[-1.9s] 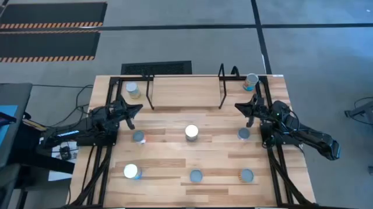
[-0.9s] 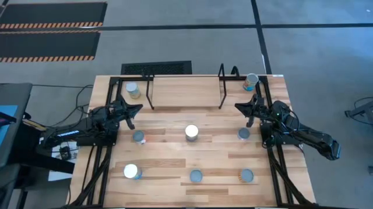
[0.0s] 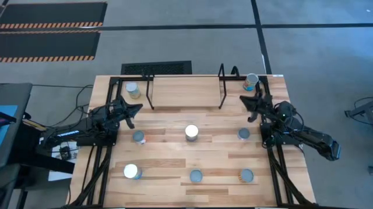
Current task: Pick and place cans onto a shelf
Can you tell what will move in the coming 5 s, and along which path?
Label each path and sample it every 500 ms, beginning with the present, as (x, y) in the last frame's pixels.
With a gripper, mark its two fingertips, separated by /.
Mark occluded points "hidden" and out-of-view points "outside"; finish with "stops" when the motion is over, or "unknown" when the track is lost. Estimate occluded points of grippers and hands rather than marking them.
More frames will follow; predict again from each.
robot's left gripper: (143, 105)/(143, 105) (145, 110)/(145, 110) (145, 112)/(145, 112) stops
robot's right gripper: (240, 96)/(241, 95) (248, 84)/(248, 84) (249, 79)/(249, 79) (250, 81)/(250, 81) (244, 102)/(244, 102) (238, 134)/(239, 134) (238, 140)/(243, 137) (239, 134)/(243, 131) (239, 136)/(240, 135) (218, 137)/(218, 136) (188, 107)/(188, 106)

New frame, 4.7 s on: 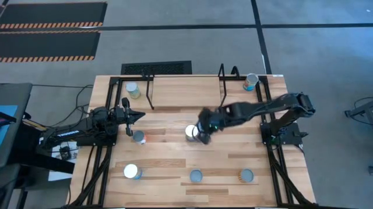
short blue can: hidden hidden (190, 85) hidden hidden hidden (209, 79) stops
robot's left gripper: (146, 114)/(146, 114) (146, 114)/(146, 114) (146, 115)/(146, 115) (146, 115)/(146, 115) (146, 115)/(146, 115) (146, 115)/(146, 115) (146, 114)/(146, 114) (146, 114)/(146, 114) (147, 114)/(147, 114) (146, 110)/(146, 110) (139, 98)/(139, 98)
robot's right gripper: (201, 127)/(201, 127) (185, 98)/(185, 98) (201, 87)/(201, 87) (206, 82)/(206, 82) (208, 85)/(208, 84) (208, 85)/(209, 82) (201, 80)/(201, 80) (178, 82)/(178, 82) (168, 94)/(168, 94) (187, 108)/(187, 108) (209, 115)/(209, 115)

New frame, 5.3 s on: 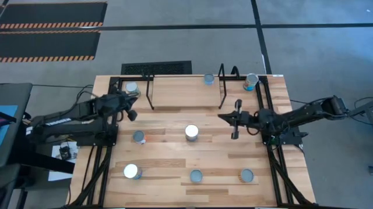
tall yellow and blue can: (133, 90) (133, 90) (133, 90) (133, 90) (133, 90) (134, 87) (145, 76) (155, 65) (167, 68) (179, 74) (192, 81)
robot's left gripper: (138, 98)/(138, 98) (132, 95)/(132, 95) (132, 91)/(132, 91) (131, 90)/(132, 92) (132, 88)/(134, 91) (128, 90)/(128, 90) (120, 66)/(120, 66) (145, 64)/(145, 64) (179, 73)/(179, 73) (188, 83)/(188, 83) (191, 82)/(191, 82)
robot's right gripper: (218, 116)/(218, 116) (224, 111)/(224, 111) stops

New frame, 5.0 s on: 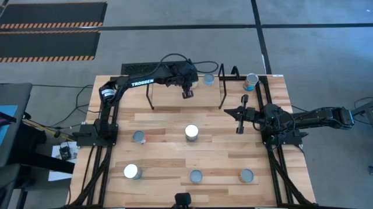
robot's left gripper: (191, 82)/(191, 82) (192, 80)/(192, 81) (185, 77)/(186, 78) (180, 83)/(180, 83) (185, 81)/(185, 81) (185, 75)/(185, 75) (176, 83)/(176, 83) (162, 98)/(162, 98) (162, 107)/(162, 107) (162, 120)/(162, 120) (164, 127)/(164, 127)

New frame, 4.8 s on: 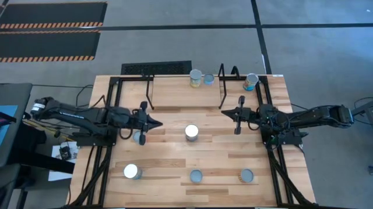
small red and white can: (139, 137) (139, 137) hidden hidden hidden hidden hidden hidden hidden (166, 126) (181, 89)
robot's left gripper: (163, 124)/(163, 124) (164, 134)/(164, 134) (158, 144)/(158, 144) (155, 148)/(155, 148) (154, 148)/(154, 148) (154, 152)/(155, 154) (141, 143)/(144, 147) (139, 136)/(142, 140) (138, 137)/(141, 140) (163, 131)/(163, 131) (181, 91)/(181, 91)

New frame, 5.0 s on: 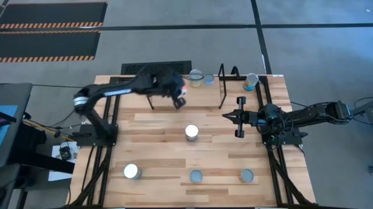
robot's left gripper: (181, 91)/(181, 91) (179, 84)/(179, 84) (181, 83)/(181, 83) (181, 83)/(181, 83) (180, 83)/(181, 83) (181, 84)/(181, 84) (180, 83)/(181, 85) (180, 80)/(180, 82) (195, 88)/(195, 88) (196, 106)/(196, 107) (185, 119)/(185, 119)

